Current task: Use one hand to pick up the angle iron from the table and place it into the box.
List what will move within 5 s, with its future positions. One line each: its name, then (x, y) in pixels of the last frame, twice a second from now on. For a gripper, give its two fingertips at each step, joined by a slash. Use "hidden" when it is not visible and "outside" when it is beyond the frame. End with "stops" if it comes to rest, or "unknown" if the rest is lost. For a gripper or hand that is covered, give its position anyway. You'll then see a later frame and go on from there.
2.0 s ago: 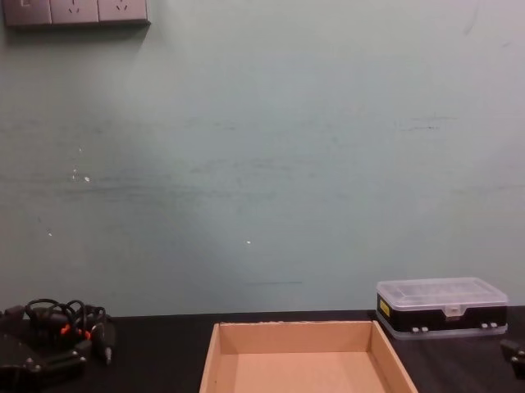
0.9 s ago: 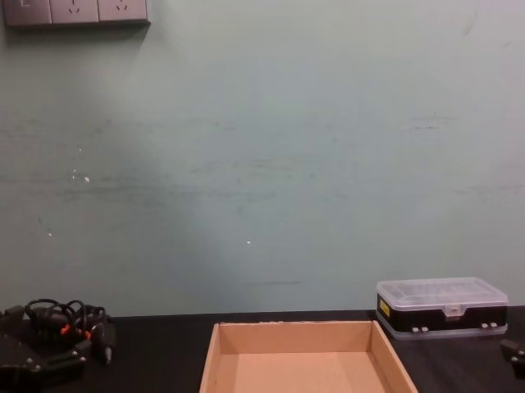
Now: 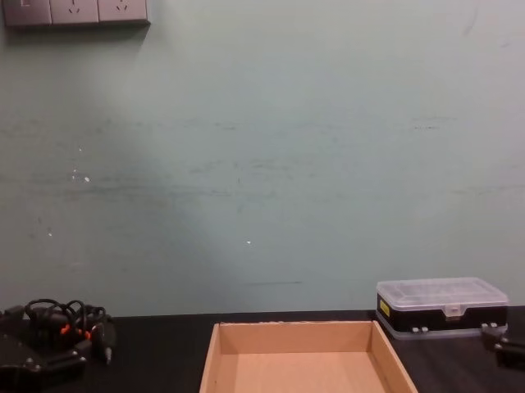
robot's right gripper: (487, 336)/outside (523, 357)/outside outside outside outside outside outside outside outside outside outside

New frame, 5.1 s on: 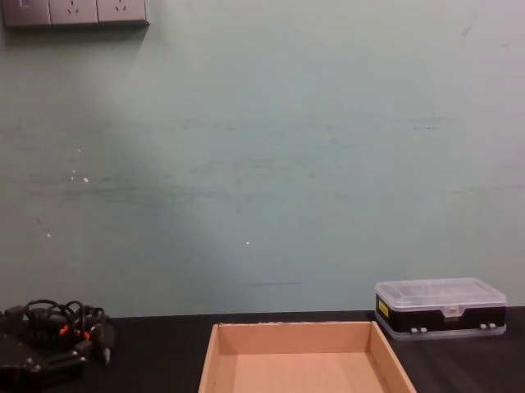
gray metal angle bracket: hidden hidden (441, 362) (395, 330) (351, 320) (331, 337) (331, 352) (340, 365) (346, 373) stops
robot's right gripper: outside outside outside/(485, 387) (358, 302)/(388, 290) (324, 307)/(352, 297) (305, 331)/(332, 319) (309, 347)/(336, 334) (310, 350)/(337, 336) (302, 355)/(345, 332) (304, 339)/(353, 316) (328, 334)/(381, 308)

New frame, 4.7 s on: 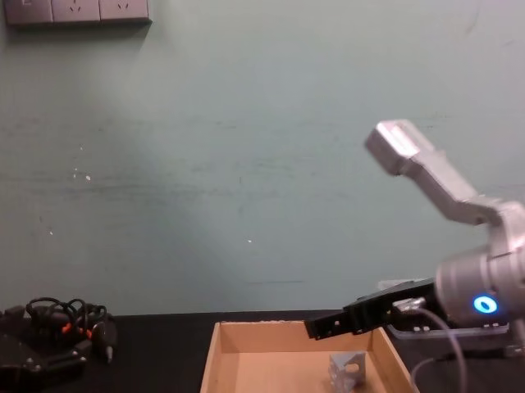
gray metal angle bracket: hidden hidden hidden hidden hidden hidden hidden hidden hidden (358, 381) (320, 371)
robot's right gripper: (310, 328)/(361, 305) (354, 360)/(409, 330) outside outside outside outside outside outside outside (331, 368)/(355, 350) (291, 346)/(315, 334)

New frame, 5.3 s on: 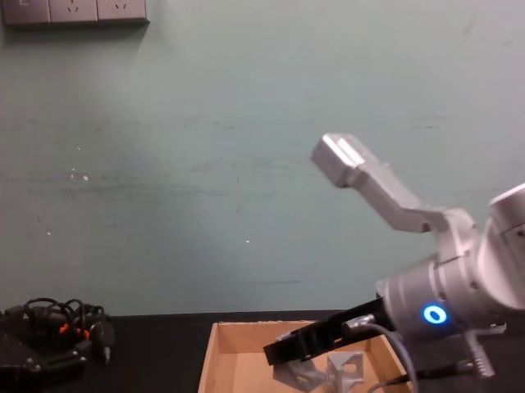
gray metal angle bracket: (297, 364) (297, 371) (297, 377) (297, 382) stops
robot's right gripper: (271, 355)/(295, 344) (274, 378)/(298, 367) (272, 378)/(301, 365) (261, 383)/(312, 360) (255, 354)/(308, 332) (264, 378)/(320, 351) outside outside outside outside outside

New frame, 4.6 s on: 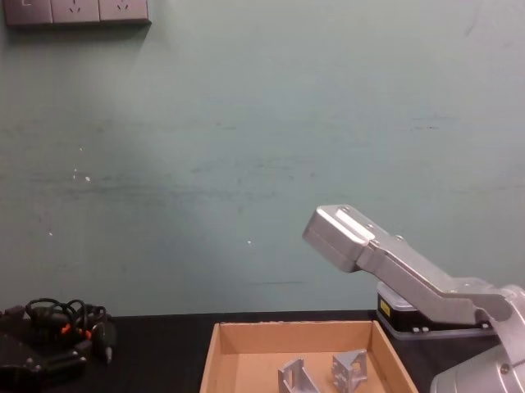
gray metal angle bracket: hidden hidden hidden hidden (314, 382) (340, 369) (348, 379) (349, 385) (352, 388) stops
robot's right gripper: outside outside outside outside (304, 335)/(310, 331) (335, 338)/(341, 335) (339, 349)/(345, 346) (333, 353)/(344, 348) (320, 360)/(353, 343) (312, 362)/(364, 335) (317, 332)/(372, 305)

